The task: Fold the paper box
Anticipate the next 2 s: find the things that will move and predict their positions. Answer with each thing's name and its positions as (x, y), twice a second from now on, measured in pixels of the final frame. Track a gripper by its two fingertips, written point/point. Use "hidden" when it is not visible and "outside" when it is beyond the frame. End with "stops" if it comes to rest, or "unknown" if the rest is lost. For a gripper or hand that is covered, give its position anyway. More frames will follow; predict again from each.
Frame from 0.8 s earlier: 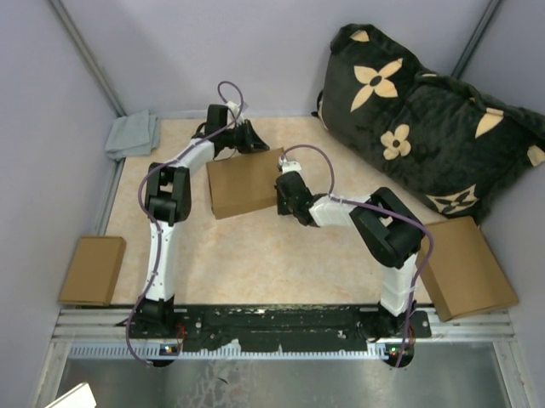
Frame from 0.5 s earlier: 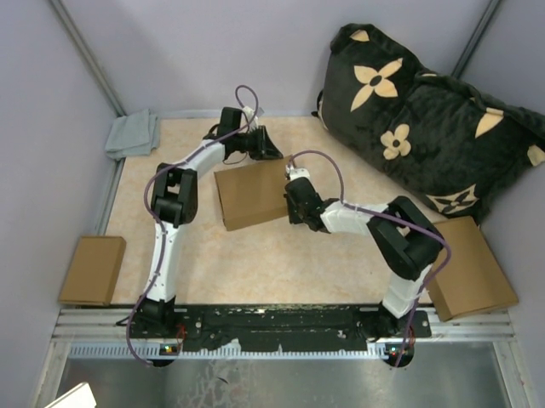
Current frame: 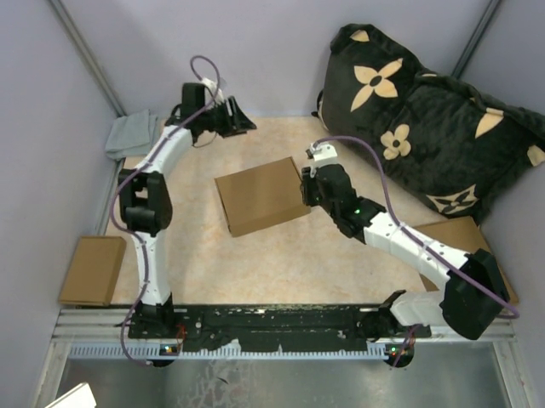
robot's left gripper: (247, 132)/(256, 127) (222, 183)/(228, 181) (213, 209)/(219, 207) (219, 191)/(224, 189) (217, 186)/(224, 184)
robot's right gripper: (303, 185)/(308, 184) (324, 170)/(324, 170) (322, 199)/(322, 199) (314, 205)/(314, 205) (316, 198)/(317, 198)

